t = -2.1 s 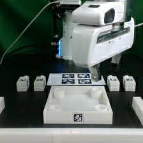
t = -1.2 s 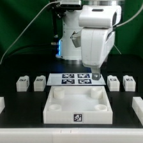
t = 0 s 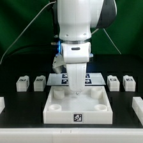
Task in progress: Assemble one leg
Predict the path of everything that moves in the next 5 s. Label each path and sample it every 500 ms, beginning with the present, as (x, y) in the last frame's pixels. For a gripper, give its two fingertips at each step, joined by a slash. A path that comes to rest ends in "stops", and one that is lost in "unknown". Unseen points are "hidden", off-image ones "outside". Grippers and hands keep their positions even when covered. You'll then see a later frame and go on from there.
white square tabletop: (78, 105) (79, 106) (79, 107) (93, 110) (106, 115) (108, 116) stops
robot gripper: (77, 95)/(77, 87) (77, 93)/(77, 89) (77, 92)/(77, 90) (88, 96)/(88, 93) (100, 100)/(100, 98) (103, 103)/(102, 98) (102, 106)/(100, 96) (102, 105)/(101, 93) (105, 99)/(104, 87) (109, 93)/(113, 84) (115, 88)/(125, 81)

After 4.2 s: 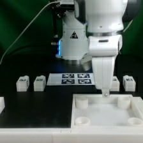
white tagged table leg: (129, 83) (129, 83) (129, 83) (129, 83) (129, 83) (129, 83) (130, 83) (130, 83) (131, 81) (131, 79) (130, 74)
robot gripper: (106, 97)/(105, 85) (111, 91)/(118, 83) (117, 85)/(130, 81) (121, 80)/(140, 78) (120, 78)/(140, 77) (122, 81)/(140, 80) (124, 83)/(138, 83) (125, 85)/(136, 85) (126, 83)/(137, 82) (126, 80)/(137, 79) (125, 74)/(137, 73)

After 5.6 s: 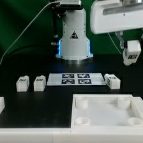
white tagged table leg: (132, 52) (130, 63) (132, 69) (133, 75) (134, 92) (135, 100) (136, 105) (136, 106) stops
robot gripper: (125, 45)/(140, 44) (122, 50)/(139, 46) (124, 55)/(141, 53) (125, 61)/(142, 59) (125, 77)/(142, 75) (126, 85)/(142, 83) (127, 90)/(142, 89) (124, 93)/(142, 90) (120, 94)/(142, 91) (118, 95)/(142, 91) (118, 95)/(142, 91)

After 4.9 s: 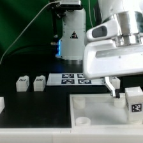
robot gripper: (118, 95)/(142, 91) (121, 95)/(142, 92) (125, 95)/(142, 92) (129, 95)/(142, 93) (127, 93)/(142, 94) (130, 90)/(141, 96) (129, 90)/(142, 99) (123, 93)/(142, 97) (122, 95)/(142, 94) (127, 96)/(142, 96) (129, 93)/(141, 100)

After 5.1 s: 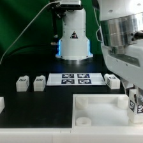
robot gripper: (129, 93)/(141, 101) (130, 91)/(141, 104) (125, 94)/(142, 100) (123, 95)/(142, 99) (126, 95)/(141, 101) (129, 95)/(140, 103) (129, 94)/(141, 106) (126, 96)/(142, 103) (124, 98)/(142, 98) (125, 99)/(142, 96) (128, 96)/(142, 100)

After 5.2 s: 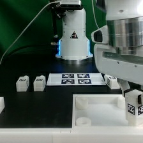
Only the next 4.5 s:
robot gripper: (127, 95)/(141, 102) (132, 93)/(140, 104) (124, 96)/(142, 105) (119, 99)/(142, 100) (122, 100)/(142, 98) (126, 97)/(142, 102) (133, 97)/(140, 109) (132, 99)/(140, 107) (126, 100)/(141, 104) (120, 101)/(142, 102)

